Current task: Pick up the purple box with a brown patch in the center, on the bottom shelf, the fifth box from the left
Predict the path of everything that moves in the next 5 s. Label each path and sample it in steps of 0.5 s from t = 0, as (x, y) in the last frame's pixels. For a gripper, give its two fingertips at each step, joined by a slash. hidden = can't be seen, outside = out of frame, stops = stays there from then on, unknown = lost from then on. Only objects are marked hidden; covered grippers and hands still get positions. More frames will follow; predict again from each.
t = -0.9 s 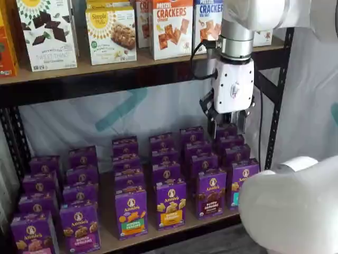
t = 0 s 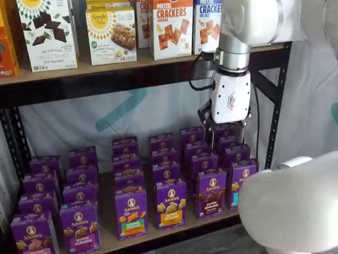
robot gripper: (211, 149)/(241, 143) (208, 161)/(237, 155) (205, 173)/(233, 167) (202, 181)/(230, 176) (201, 188)/(228, 183) (201, 192)/(227, 186) (202, 194)/(227, 188) (202, 194)/(226, 189) (201, 194)/(225, 188) (201, 191)/(224, 186) (202, 189)/(224, 184)

